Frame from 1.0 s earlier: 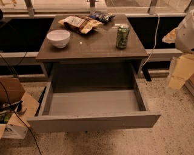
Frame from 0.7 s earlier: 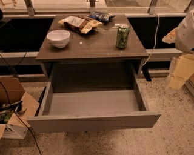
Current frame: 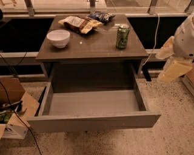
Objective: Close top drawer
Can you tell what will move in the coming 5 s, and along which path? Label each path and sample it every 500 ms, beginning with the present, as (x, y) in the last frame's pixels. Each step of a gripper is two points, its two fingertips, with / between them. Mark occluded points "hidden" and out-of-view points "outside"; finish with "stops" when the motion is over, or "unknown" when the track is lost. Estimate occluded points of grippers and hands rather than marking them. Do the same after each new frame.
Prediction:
grey top drawer: (93, 97) (93, 97) (93, 97) (93, 97) (93, 97) (93, 97) (93, 94) (93, 92) (93, 92) (93, 89) (93, 87)
robot gripper with yellow fingers: (156, 57)/(159, 81) (152, 68)/(154, 77) (145, 86)/(147, 89) (138, 104)/(139, 107) (133, 114)/(135, 118) (129, 125)/(130, 129) (124, 127)/(125, 130) (121, 124)/(122, 127) (121, 121)/(122, 124) (119, 114)/(120, 117) (119, 111)/(120, 114)

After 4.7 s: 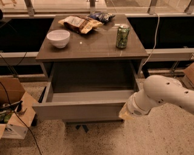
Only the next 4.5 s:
grey top drawer: (93, 89) (93, 86) (93, 85) (93, 84) (93, 82) (92, 77) (92, 75) (92, 73) stops
robot gripper with yellow fingers: (119, 114)/(120, 117) (119, 109)/(120, 112) (117, 106)/(118, 109) (114, 104)/(115, 106) (113, 99)/(114, 101) (111, 91)/(112, 93) (110, 85)/(111, 88) (110, 84)/(111, 86) (111, 81)/(110, 90) (112, 78)/(109, 94)

